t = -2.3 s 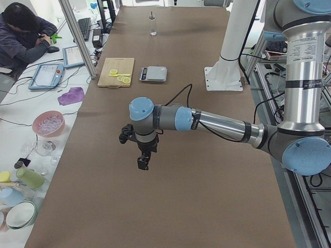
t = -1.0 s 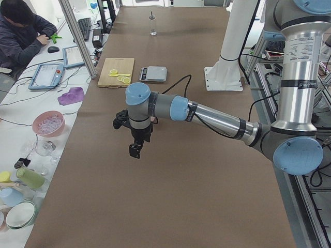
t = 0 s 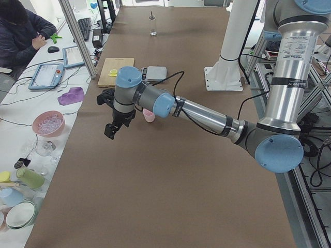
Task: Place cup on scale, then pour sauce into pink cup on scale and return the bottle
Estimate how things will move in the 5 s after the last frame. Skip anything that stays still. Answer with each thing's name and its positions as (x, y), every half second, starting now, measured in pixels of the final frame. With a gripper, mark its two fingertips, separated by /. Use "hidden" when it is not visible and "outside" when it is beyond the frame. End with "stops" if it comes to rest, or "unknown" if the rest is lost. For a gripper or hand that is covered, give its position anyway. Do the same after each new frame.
pink cup: (149, 114) (149, 114) (149, 114) (149, 114) (149, 114) (150, 114) (150, 114) (150, 113) (151, 103) (153, 87) (155, 71)
left gripper: (113, 139)/(109, 137) (119, 132)/(115, 131) (125, 126)/(122, 125) (131, 119)/(128, 119) (137, 119)/(134, 118) (143, 119)/(141, 117) (146, 118)/(144, 115) (147, 116)/(145, 114) (149, 105)/(147, 103) (152, 88)/(150, 86) (154, 72)/(153, 70)

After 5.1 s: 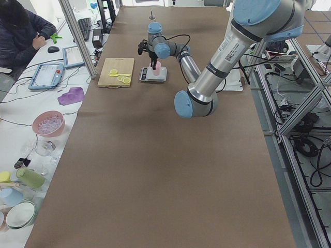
left gripper: (155, 70)/(154, 67) (153, 66)/(152, 64) (154, 67)/(152, 64) (154, 67)/(153, 65) (153, 68)/(152, 65) (151, 68)/(151, 66) (148, 71)/(147, 69) (141, 85)/(137, 83) (123, 120)/(118, 118) (105, 155)/(99, 153) (107, 160)/(100, 159)

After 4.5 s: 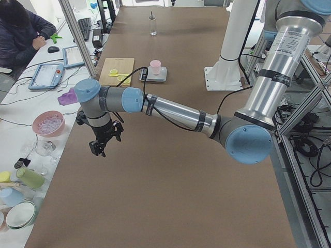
left gripper: (104, 157)/(98, 155) (107, 160)/(101, 159) (110, 164)/(103, 163) stops
right gripper: outside outside (170, 16)/(169, 11) (168, 17)/(167, 13) (164, 21)/(163, 16) (160, 25)/(159, 21) (157, 28)/(156, 23) (154, 30)/(154, 25) stops

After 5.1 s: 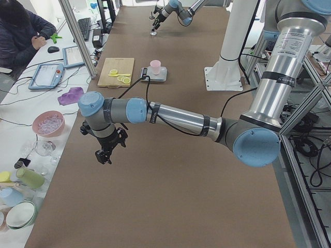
clear glass sauce bottle: (153, 25) (153, 25) (153, 25) (152, 24) (152, 23) (150, 21) (149, 20) (149, 21) (150, 28) (151, 34) (154, 36)
right gripper: (153, 31)/(153, 26) (152, 31)/(152, 27) (152, 30)/(152, 27) (152, 30)/(152, 27) (151, 29)/(151, 26) (150, 27)/(150, 24) (149, 25)/(149, 22) (149, 27)/(149, 24) (150, 34)/(150, 31) (151, 41)/(151, 38) (155, 42)/(155, 39)

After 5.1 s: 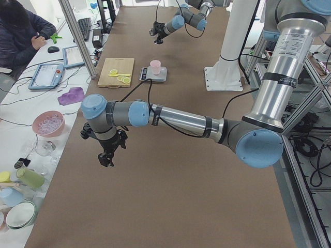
clear glass sauce bottle: (154, 36) (156, 39) (155, 43) (156, 43) (157, 43) stops
left gripper: (113, 166)/(106, 166) (114, 166)/(107, 167) (115, 166)/(108, 167) (116, 167)/(108, 167) (116, 168)/(109, 168) (118, 170)/(111, 171) (119, 172)/(112, 173) (121, 174)/(114, 176) stops
right gripper: (155, 42)/(156, 39) (156, 44)/(157, 41) (155, 46)/(157, 43) (156, 45)/(158, 42) (157, 44)/(159, 41) (157, 44)/(160, 41) (158, 44)/(160, 41) (158, 43)/(161, 41) (158, 42)/(162, 40) (159, 40)/(163, 39) (159, 39)/(164, 37)

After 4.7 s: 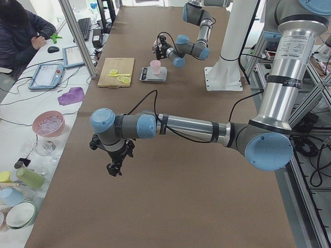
clear glass sauce bottle: (158, 43) (159, 42) (160, 41) (160, 41) (160, 40) (161, 39) (161, 38) (162, 37) stops
right gripper: (159, 40)/(163, 38) (160, 38)/(164, 37) (160, 37)/(164, 36) (160, 36)/(165, 35) (161, 35)/(165, 35) (161, 35)/(166, 34) (162, 34)/(166, 34) stops

